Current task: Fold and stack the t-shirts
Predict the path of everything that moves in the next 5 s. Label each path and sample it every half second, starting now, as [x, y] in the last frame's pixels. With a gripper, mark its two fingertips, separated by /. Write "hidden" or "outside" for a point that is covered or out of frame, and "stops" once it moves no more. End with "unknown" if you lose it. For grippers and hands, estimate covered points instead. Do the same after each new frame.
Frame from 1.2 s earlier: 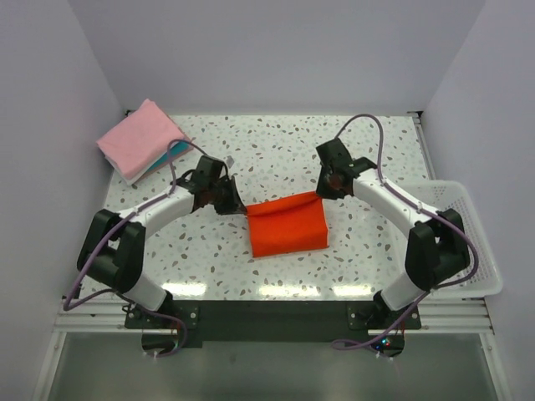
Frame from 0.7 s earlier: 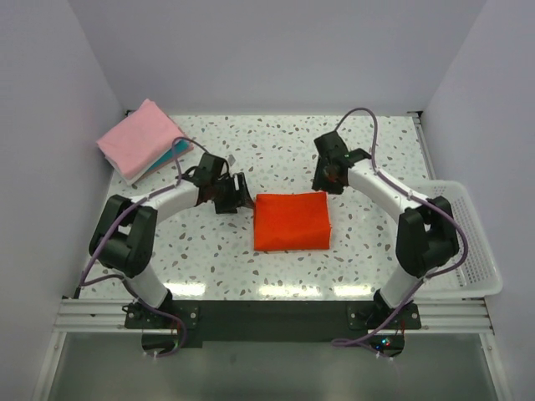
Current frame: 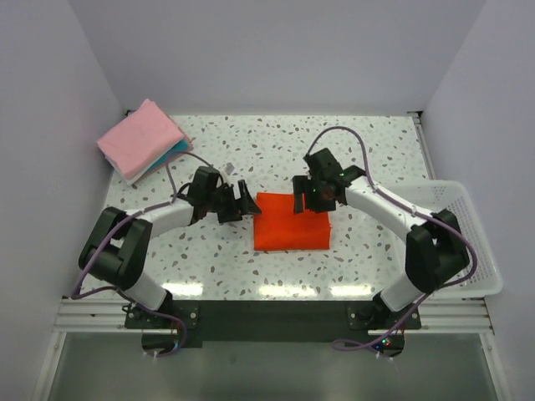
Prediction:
orange folded t-shirt: [292, 221] [291, 221] [291, 221] [286, 220] [259, 198] [230, 172] [200, 153] [185, 127] [167, 104] [151, 102] [151, 120]
robot's left gripper: [242, 218]/[261, 212] [252, 223]/[269, 216] [262, 222]/[277, 216] [263, 218]/[264, 218] [240, 186]/[240, 186] [215, 157]/[215, 157] [188, 128]/[189, 128] [177, 112]/[177, 112] [155, 90]/[156, 90] [139, 92]/[140, 92] [134, 113]/[134, 113]
robot's right gripper: [295, 211]/[315, 210] [292, 231]/[311, 229] [291, 230]/[309, 229] [288, 229]/[306, 228] [288, 210]/[310, 207] stops

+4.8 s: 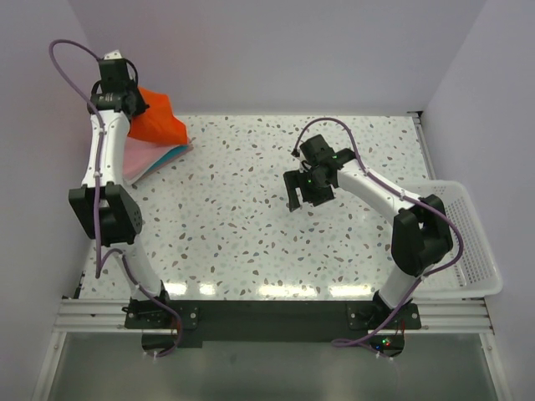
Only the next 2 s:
orange folded t-shirt: [151, 116] [148, 127] [144, 136] [140, 143] [140, 143]
robot's left gripper: [139, 108]/[139, 108] [123, 121]/[123, 121] [93, 150]/[119, 134] [126, 154]/[155, 141] [215, 190]/[245, 188]
robot's right gripper: [291, 209]/[313, 205] [291, 209]/[313, 205] [291, 209]/[313, 204] [297, 200]/[320, 196] [305, 191]/[330, 189]

